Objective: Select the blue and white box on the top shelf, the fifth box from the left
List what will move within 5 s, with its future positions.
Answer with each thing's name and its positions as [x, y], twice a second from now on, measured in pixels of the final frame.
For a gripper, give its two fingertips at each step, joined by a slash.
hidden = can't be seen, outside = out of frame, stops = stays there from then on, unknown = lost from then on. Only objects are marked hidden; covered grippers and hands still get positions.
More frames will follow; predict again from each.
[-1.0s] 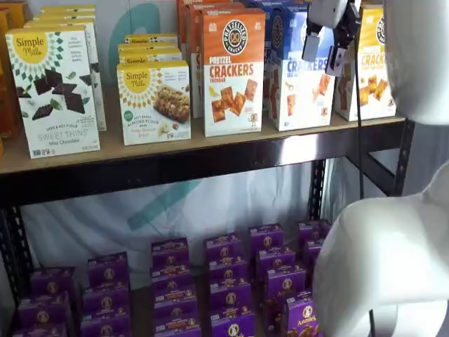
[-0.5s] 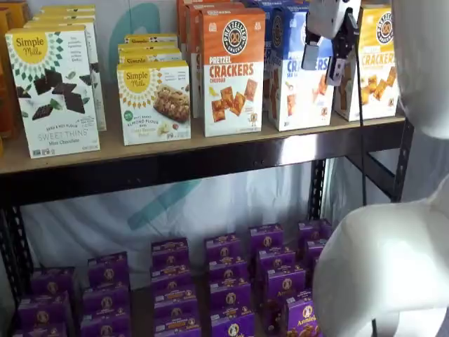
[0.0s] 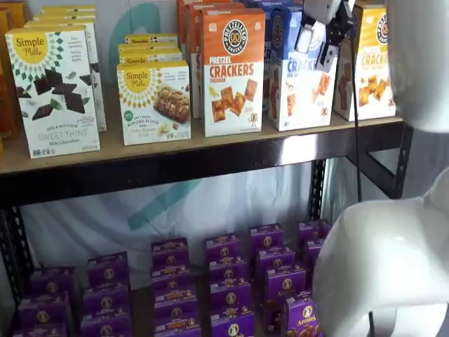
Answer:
robot gripper: [301, 51]/[322, 69] [295, 22]/[314, 39] [290, 14]/[308, 31] [284, 6]/[301, 22] [285, 6]/[300, 23] [288, 15]/[304, 32] [291, 21]/[306, 38] [294, 25]/[307, 41] [296, 29]/[308, 44] [298, 30]/[309, 44] [300, 31]/[310, 45]

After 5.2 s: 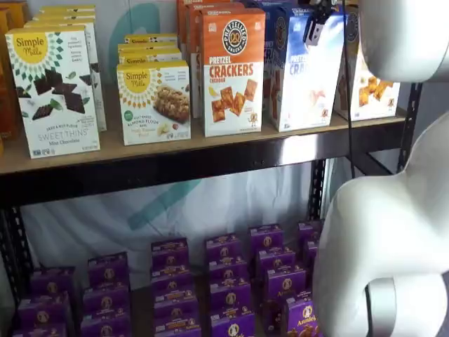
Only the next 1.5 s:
blue and white pretzel crackers box: [307, 68] [307, 69] [313, 71] [326, 74]
robot gripper: [300, 32]/[311, 45] [302, 33]/[312, 47] [307, 35]/[318, 48] [319, 35]/[330, 48]

